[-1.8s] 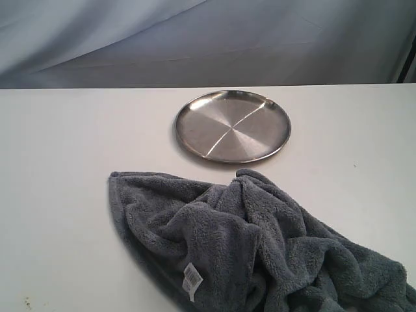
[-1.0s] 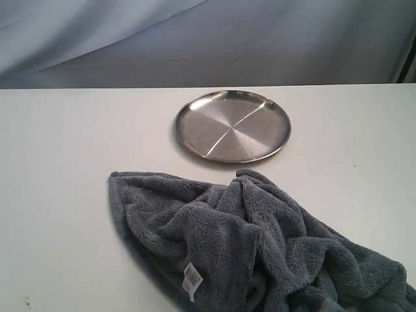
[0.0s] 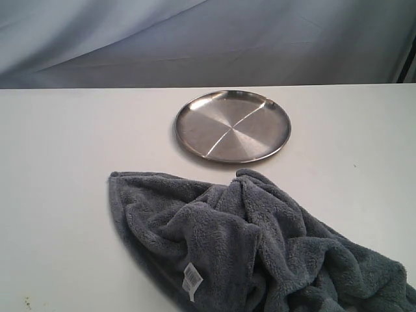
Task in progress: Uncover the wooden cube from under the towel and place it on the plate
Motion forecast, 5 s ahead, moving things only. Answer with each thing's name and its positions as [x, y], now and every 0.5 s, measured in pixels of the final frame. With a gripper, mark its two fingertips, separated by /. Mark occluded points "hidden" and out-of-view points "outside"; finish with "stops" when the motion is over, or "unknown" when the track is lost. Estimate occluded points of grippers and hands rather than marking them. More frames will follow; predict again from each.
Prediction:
black robot gripper: outside outside outside outside outside [398, 136]/[407, 127] [385, 148]/[393, 138] [318, 182]/[348, 150] [278, 200]/[313, 157] [269, 199]/[299, 152] [253, 207]/[290, 151]

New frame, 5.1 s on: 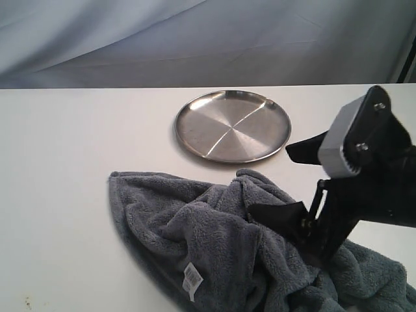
grey towel: [255, 244] [255, 244] [255, 244] [255, 244] [255, 244] [255, 244] [253, 243] [281, 197] [356, 128] [402, 128] [394, 156]
black robot gripper: [248, 211]/[287, 151] [204, 209]/[246, 156] [202, 120]/[238, 97] [252, 125]/[273, 94] [239, 228]/[242, 183] [234, 255]/[252, 207] [238, 263]/[257, 227] [273, 180]/[282, 168] [312, 75]/[318, 65] outside outside

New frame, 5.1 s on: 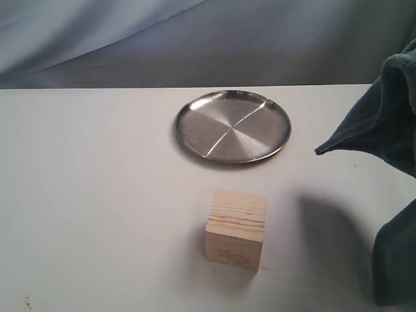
grey towel: [393, 162] [382, 181] [374, 209] [370, 228] [369, 229] [364, 228] [351, 230] stops
black robot gripper: outside [398, 156]/[404, 146] [364, 191]/[371, 180] [344, 210]/[350, 197] [346, 197]/[360, 174] [350, 170]/[367, 136] [272, 163]/[322, 113] [271, 173]/[287, 151] [261, 178]/[272, 164] [250, 185]/[257, 178] [236, 205]/[248, 195]

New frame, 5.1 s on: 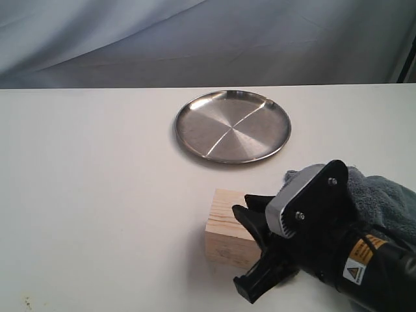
black robot gripper: [233, 209]/[246, 198] [221, 219]/[269, 174] [229, 203]/[278, 155] [223, 173]/[282, 119] [224, 190]/[285, 137] [213, 195]/[265, 144] [222, 196]/[258, 146] [233, 228]/[259, 179] [231, 244]/[255, 198] [229, 251]/[251, 202] [223, 259]/[240, 210]

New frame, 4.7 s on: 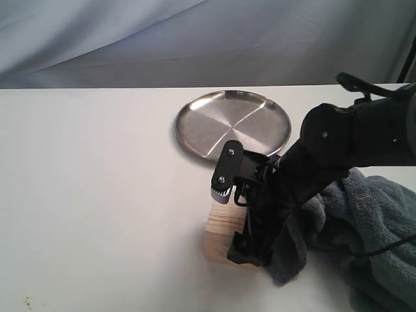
wooden cube: [236, 229] [229, 237] [218, 194] [216, 68] [224, 79] [231, 91] [237, 102] [237, 105] [239, 107] stops
black robot gripper: [228, 256]/[248, 205] [219, 261]/[234, 213] [207, 216]/[225, 173] [200, 82]/[229, 53] [206, 93]/[235, 68] [213, 104]/[241, 82] [218, 114]/[246, 95] [218, 116]/[246, 97] [220, 113]/[249, 98] [214, 90]/[242, 77] [214, 70]/[239, 61]

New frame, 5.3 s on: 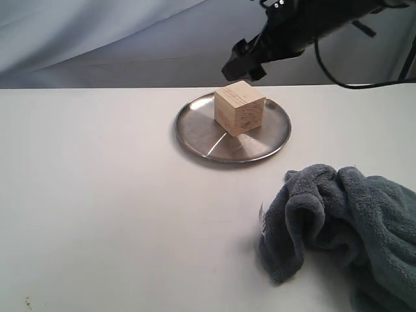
black robot gripper: [224, 73]/[244, 68] [264, 74]/[270, 69] [262, 51]/[266, 46] [293, 37]/[295, 30] [311, 28]/[312, 21] outside outside outside outside outside outside

